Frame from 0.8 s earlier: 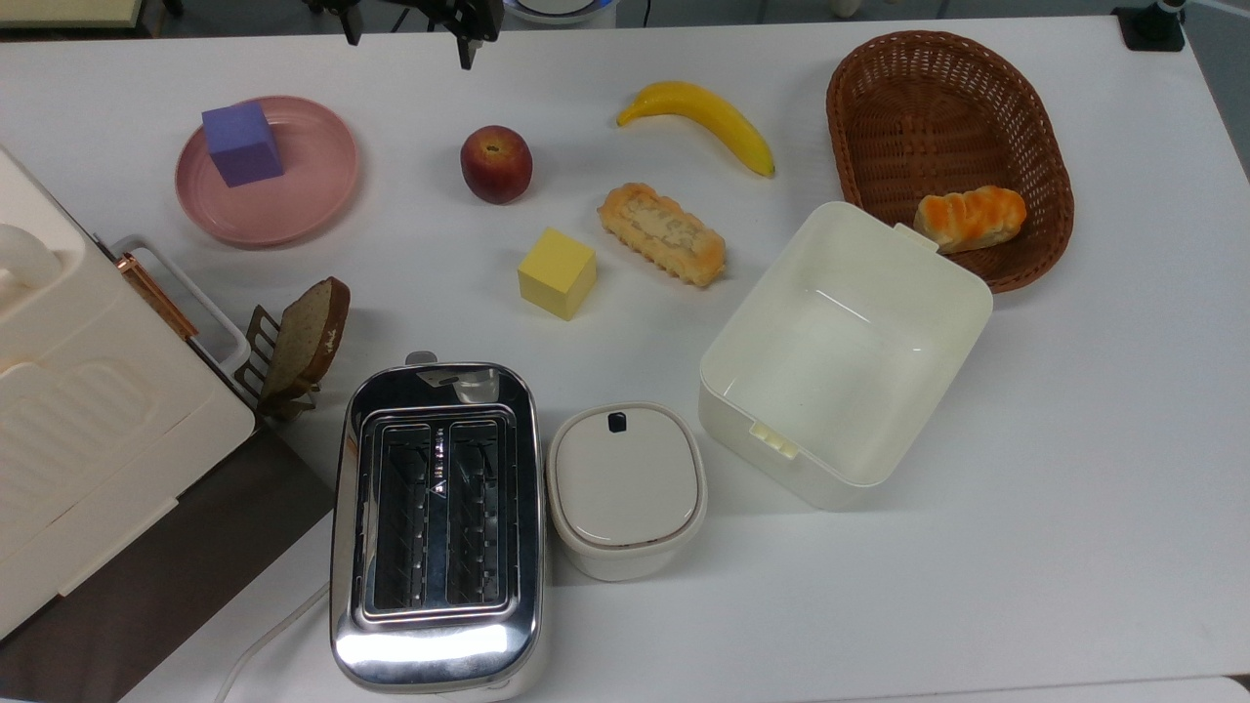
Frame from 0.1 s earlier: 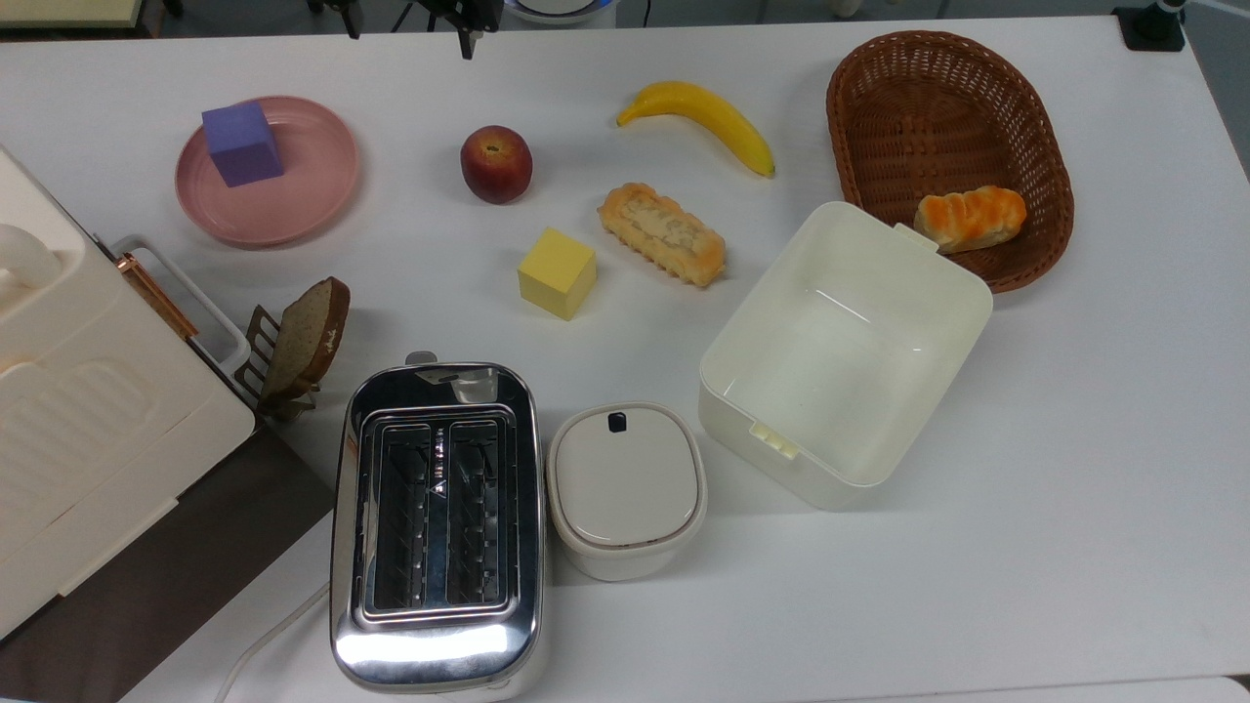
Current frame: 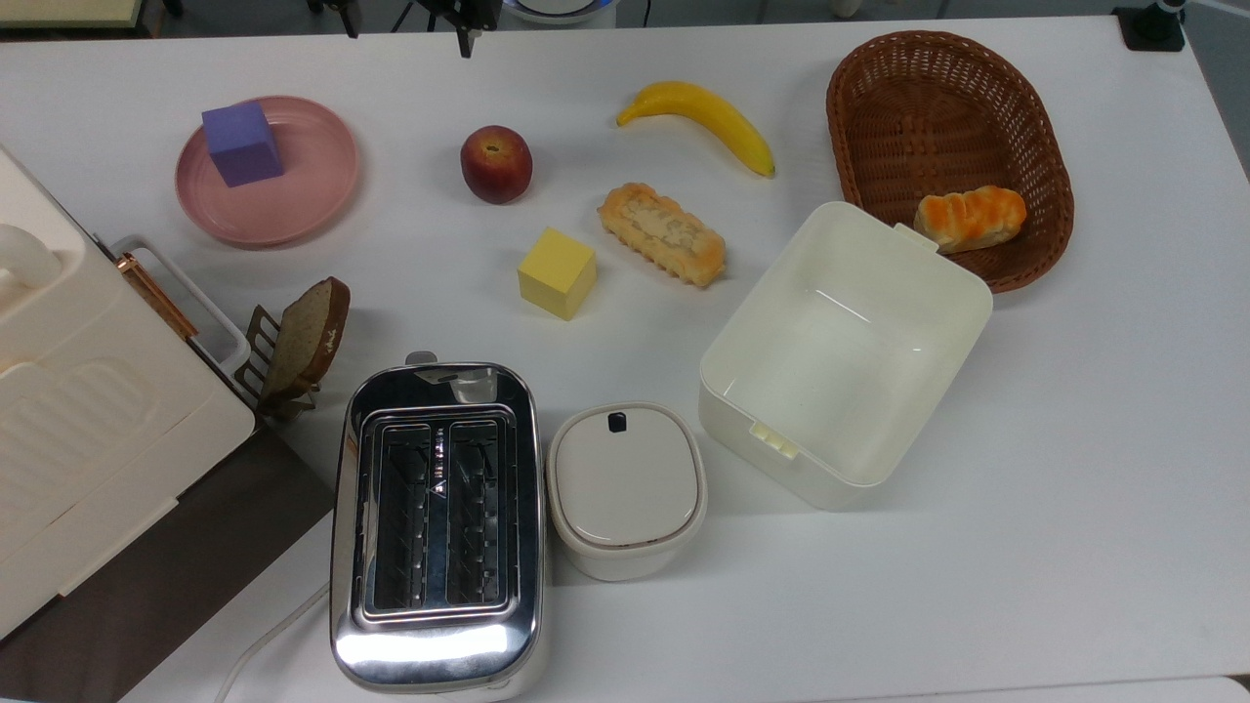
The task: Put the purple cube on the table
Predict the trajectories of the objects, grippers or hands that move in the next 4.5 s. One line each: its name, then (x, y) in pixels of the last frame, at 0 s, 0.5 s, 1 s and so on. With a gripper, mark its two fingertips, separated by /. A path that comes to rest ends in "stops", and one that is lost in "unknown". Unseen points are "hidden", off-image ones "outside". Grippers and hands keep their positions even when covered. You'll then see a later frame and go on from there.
purple cube: (242, 143) (242, 143) (242, 143) (242, 143) (242, 143) (240, 137) (289, 148) (417, 201) (463, 230) (463, 230)
gripper: (361, 28)/(464, 46) (305, 28)/(407, 25) (230, 44)/(324, 33) (196, 98)/(284, 88) (192, 129)/(274, 114) (216, 154)/(275, 141) (239, 134)/(293, 128) (417, 202)/(469, 203) (417, 223)/(500, 234) (393, 186)/(484, 204)

